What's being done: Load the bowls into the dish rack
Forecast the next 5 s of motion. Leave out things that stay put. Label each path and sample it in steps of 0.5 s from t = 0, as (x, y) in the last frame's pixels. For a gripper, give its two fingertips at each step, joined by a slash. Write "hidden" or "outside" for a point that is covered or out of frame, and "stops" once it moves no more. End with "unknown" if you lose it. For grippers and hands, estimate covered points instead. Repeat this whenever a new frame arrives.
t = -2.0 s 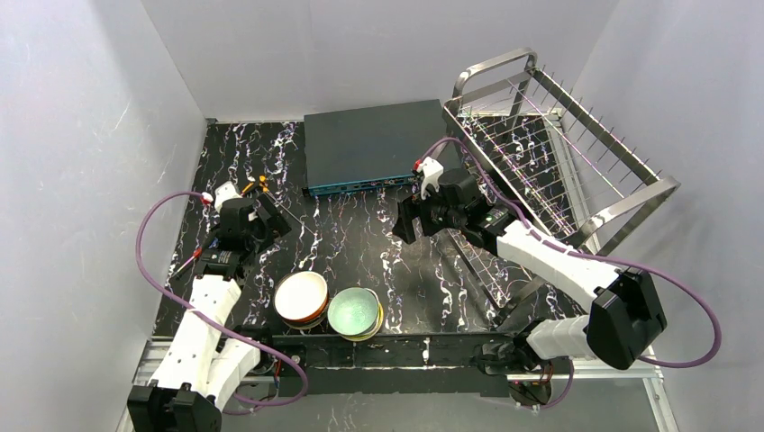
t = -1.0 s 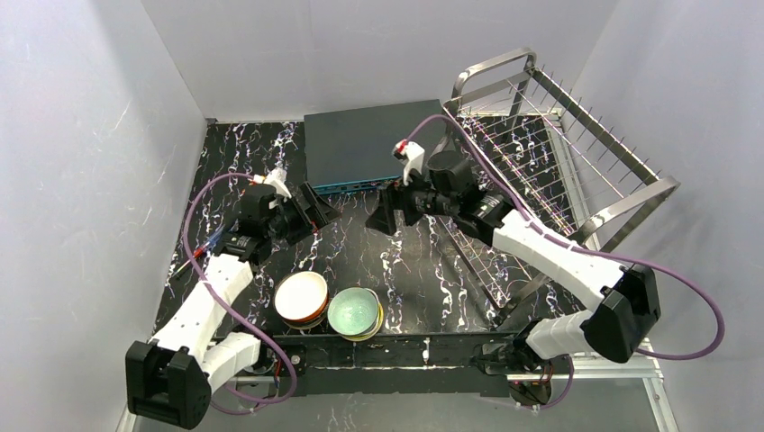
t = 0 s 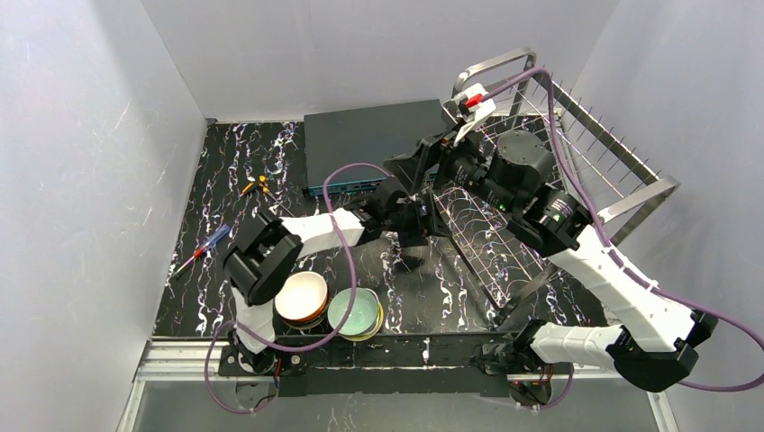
metal wire dish rack: (550, 190) (550, 190) (537, 190) (521, 191) (513, 191) stops
left gripper: (444, 237)/(449, 230) (461, 248)/(464, 242) (450, 250)/(453, 244) (438, 251)/(441, 245) (425, 244)/(428, 228) (392, 244)/(393, 219) (349, 257)/(347, 231) (317, 271)/(330, 257) (311, 282)/(334, 277) (315, 287)/(328, 287) (319, 282)/(329, 281)
right gripper: (386, 165)/(412, 190) (396, 161)/(421, 190) (398, 162)/(422, 192) (398, 163)/(422, 194) (399, 166)/(423, 197) (397, 170)/(422, 201) (382, 175)/(409, 203) (372, 178)/(403, 205) stops

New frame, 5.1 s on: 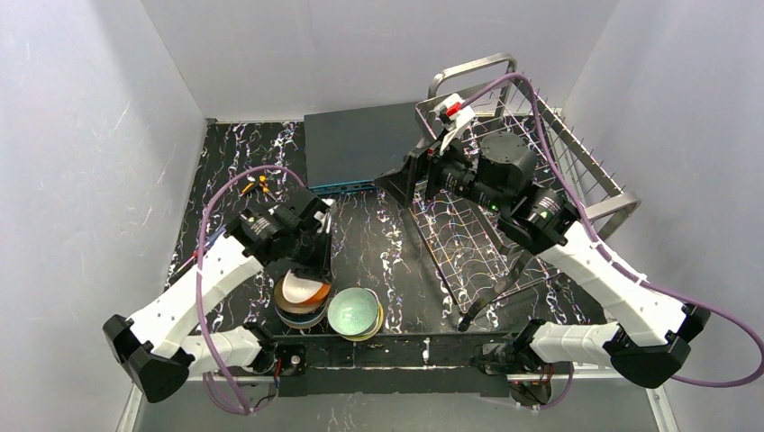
orange bowl with white interior: (307, 284) (323, 249) (340, 215) (347, 201) (351, 199) (352, 196) (353, 194) (355, 197) (359, 203) (362, 216) (362, 230)
left gripper: (320, 279)/(330, 278) (332, 247)/(341, 244) (345, 212)/(352, 206) (348, 197)/(356, 190) (352, 195)/(359, 187) (356, 191)/(362, 184) (355, 189)/(363, 180) (344, 203)/(360, 181) (326, 238)/(348, 211) (316, 276)/(345, 248) (325, 275)/(348, 250)
right gripper: (376, 180)/(407, 208) (373, 190)/(404, 215) (367, 205)/(398, 224) (356, 211)/(389, 229) (352, 211)/(386, 228) (347, 209)/(379, 227) (351, 205)/(380, 222) (353, 208)/(382, 226) (358, 215)/(384, 224) (368, 233)/(384, 209) (371, 248)/(382, 213)

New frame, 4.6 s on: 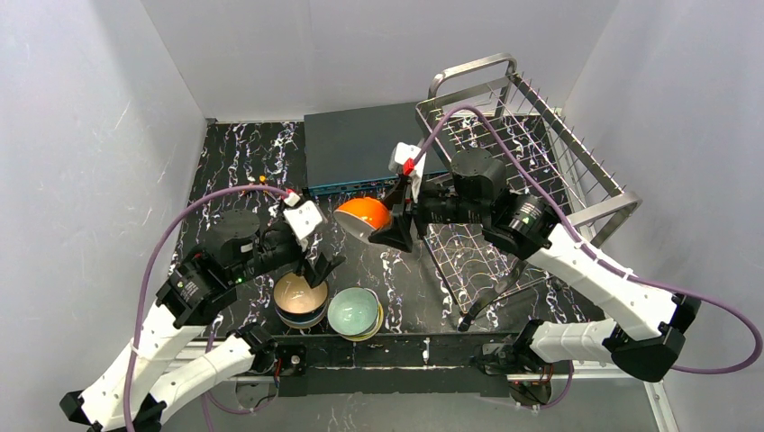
metal wire dish rack: (513, 191) (513, 191) (513, 191) (513, 191) (513, 191) (513, 191) (511, 191) (496, 194) (482, 197) (469, 199) (470, 199)
orange bowl with white interior: (363, 220) (362, 234) (361, 241) (358, 248) (371, 241) (373, 221) (362, 203) (374, 207) (385, 211) (397, 213) (410, 206)
left gripper: (314, 286)/(344, 258) (330, 271)/(350, 247) (339, 248)/(349, 233) (343, 240)/(344, 231) (359, 235)/(354, 228) (361, 223)/(356, 216) (349, 212)/(345, 204) (363, 214)/(358, 207) (376, 217)/(371, 209) (390, 219)/(384, 211) (404, 213)/(397, 206)
right gripper: (370, 237)/(384, 205) (371, 252)/(381, 216) (370, 256)/(383, 220) (373, 248)/(386, 208) (385, 217)/(406, 178) (412, 196)/(427, 158) (441, 191)/(433, 150) (437, 193)/(426, 156) (432, 194)/(419, 163) stops

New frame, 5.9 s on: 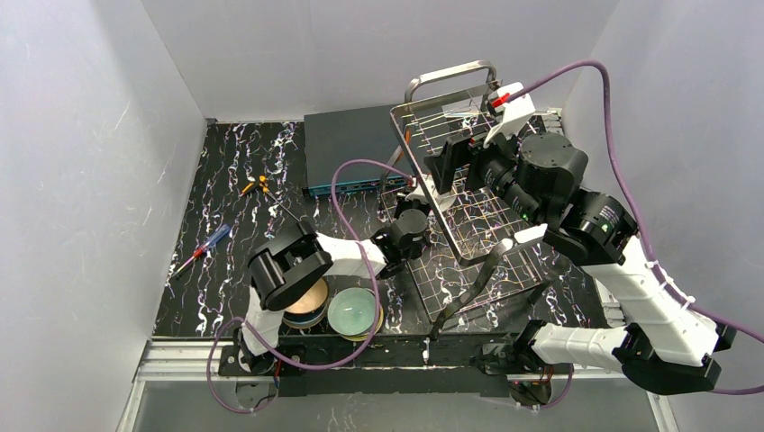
orange bowl with white interior: (434, 195) (445, 191) (455, 187) stops
left gripper: (431, 202)/(421, 197) (442, 198)/(432, 193) (452, 195)/(442, 190) (456, 194)/(446, 189) (457, 193)/(447, 189) (457, 193)/(448, 189) (457, 193)/(447, 189) (457, 193)/(446, 189) (459, 194)/(442, 186) (460, 196)/(438, 186) (461, 198)/(434, 185)
right gripper: (442, 193)/(425, 161) (443, 195)/(425, 161) (444, 197)/(426, 162) (445, 197)/(428, 162) (448, 197)/(432, 162) (451, 197)/(435, 162) (453, 197)/(437, 162) stops

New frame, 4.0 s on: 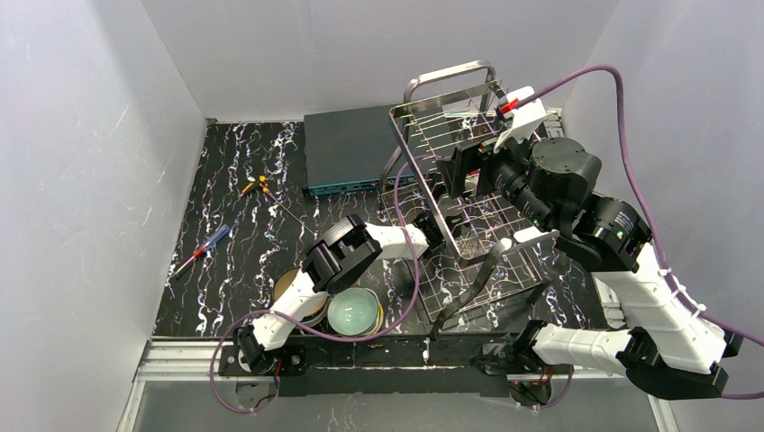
left gripper: (460, 195)/(442, 186) (460, 196)/(438, 186) (461, 198)/(433, 185) (451, 202)/(420, 191) (438, 210)/(406, 202) (416, 218)/(384, 213) (385, 223)/(354, 222) (384, 237)/(324, 215) (365, 246)/(331, 215) (344, 255)/(341, 215) (300, 273)/(321, 266)
right gripper: (454, 197)/(438, 162) (456, 198)/(440, 163) (458, 199)/(443, 164) (457, 200)/(439, 165) (452, 202)/(434, 167) (447, 201)/(430, 166) (442, 199)/(425, 165) (436, 199)/(417, 165) (431, 200)/(410, 167) (425, 202)/(404, 170) (420, 203)/(399, 174)

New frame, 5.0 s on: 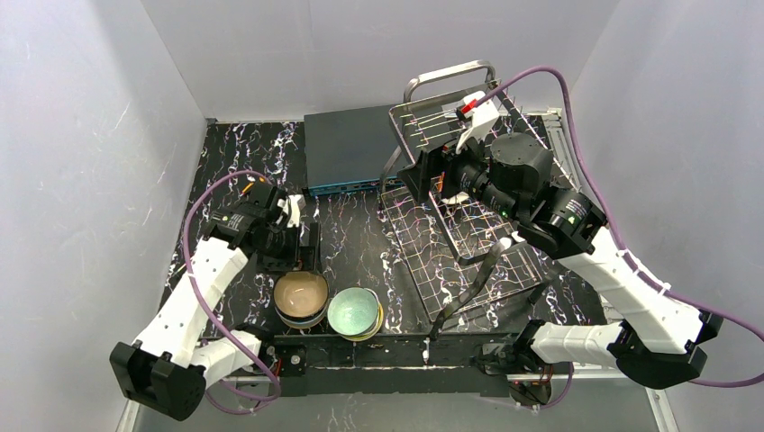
dark bowl with tan interior: (301, 296) (301, 296) (301, 296) (302, 295) (303, 292) (308, 284) (312, 275) (312, 253) (315, 228) (339, 222) (378, 227)
left gripper: (296, 274)/(320, 271) (288, 276)/(307, 272) (298, 278)/(303, 269) (297, 277)/(297, 268) (297, 276)/(296, 267) (296, 271)/(292, 264) (295, 264)/(289, 260) (294, 249)/(286, 246) (295, 231)/(287, 230) (319, 225)/(312, 224) (361, 228)/(354, 225)

